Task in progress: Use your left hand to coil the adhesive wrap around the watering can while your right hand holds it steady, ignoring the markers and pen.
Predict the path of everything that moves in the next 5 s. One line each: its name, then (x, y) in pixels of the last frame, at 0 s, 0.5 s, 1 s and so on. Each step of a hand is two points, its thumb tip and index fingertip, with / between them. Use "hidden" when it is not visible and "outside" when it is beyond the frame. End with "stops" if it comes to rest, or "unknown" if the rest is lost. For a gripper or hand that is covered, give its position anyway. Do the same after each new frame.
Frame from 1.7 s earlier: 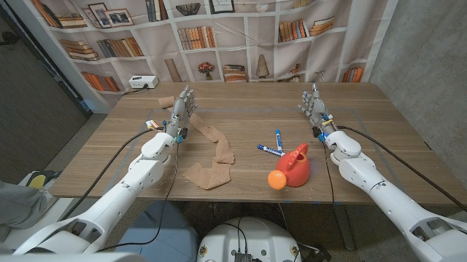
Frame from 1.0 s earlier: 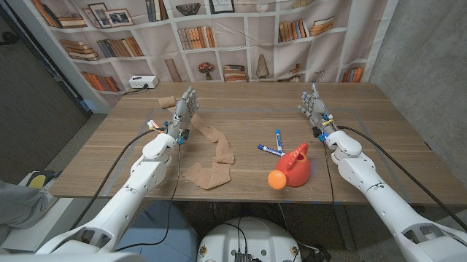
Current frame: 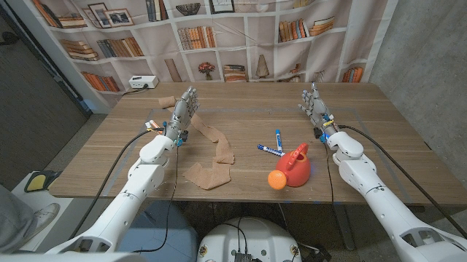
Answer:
right robot hand: (313, 83)/(304, 91) (316, 84)/(307, 91) (320, 84)/(310, 90) (317, 86)/(308, 90) (314, 88)/(306, 90) (311, 90)/(304, 90) (307, 93)/(301, 91) (304, 98)/(300, 92) (304, 103)/(299, 94) (304, 107)/(299, 96) (305, 110)/(300, 98)

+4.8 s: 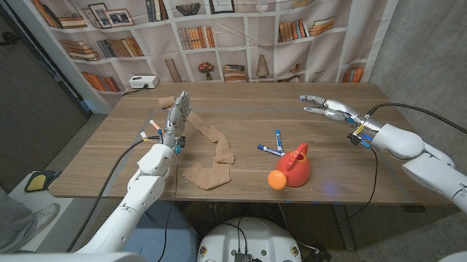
right robot hand: (304, 109)/(299, 98) (307, 111)/(302, 99) (310, 114)/(306, 100) (312, 116)/(308, 102) (314, 118)/(310, 103) (314, 120)/(311, 105) (314, 123)/(312, 107) (315, 125)/(312, 109) (316, 128)/(314, 112) (318, 130)/(315, 114) (320, 133)/(317, 117)

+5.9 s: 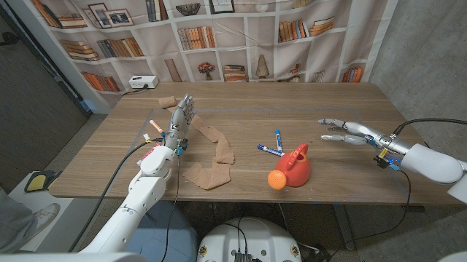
right robot hand: (321, 138)/(318, 121) (322, 139)/(319, 123) (324, 141)/(321, 124) (326, 144)/(323, 127) (326, 148)/(323, 131) (326, 153)/(323, 135) (325, 156)/(323, 140) (324, 158)/(321, 141) (322, 158)/(320, 142) stops

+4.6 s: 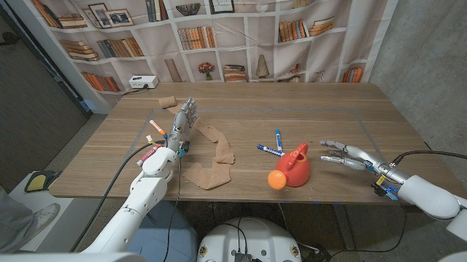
right robot hand: (320, 158)/(320, 143) (319, 159)/(318, 143) (315, 159)/(314, 143) (312, 158)/(310, 142) (309, 157)/(307, 142) (307, 155)/(306, 141) (306, 155)/(305, 140) (305, 154)/(304, 139) (302, 154)/(301, 138) (300, 154)/(298, 138) (299, 154)/(295, 138)

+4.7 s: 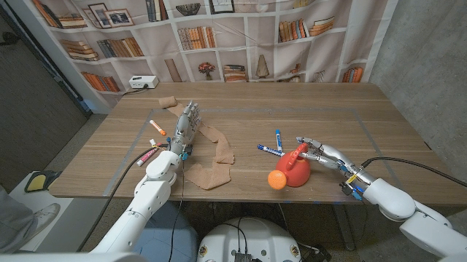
red watering can with orange spout: (292, 167) (292, 167) (292, 167) (292, 167) (292, 167) (292, 165) (293, 162) (294, 159) (298, 156) (301, 152) (302, 147)
right robot hand: (299, 154)/(296, 138) (299, 154)/(294, 138) (299, 153)/(292, 139) (299, 152)/(290, 140) (299, 152)/(289, 141) (300, 149)/(290, 141) (300, 145)/(292, 142) (301, 141)/(293, 142) (303, 136)/(295, 139) (305, 131)/(298, 135) (307, 126)/(299, 130)

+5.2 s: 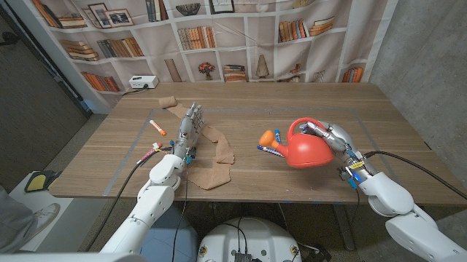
red watering can with orange spout: (303, 145) (302, 141) (301, 138) (300, 136) (299, 134) (299, 133) stops
left robot hand: (194, 103)/(200, 106) (191, 101)/(198, 104) (189, 99)/(195, 102) (184, 96)/(189, 98) (176, 93)/(181, 95) (169, 90)/(174, 92) (162, 87)/(167, 89) (158, 85)/(162, 87) (156, 80)/(160, 83) (158, 75)/(161, 79) (160, 72)/(162, 76)
right robot hand: (308, 123)/(300, 127) (307, 119)/(299, 123) (307, 116)/(299, 120) (306, 114)/(298, 118) (306, 113)/(298, 117) stops

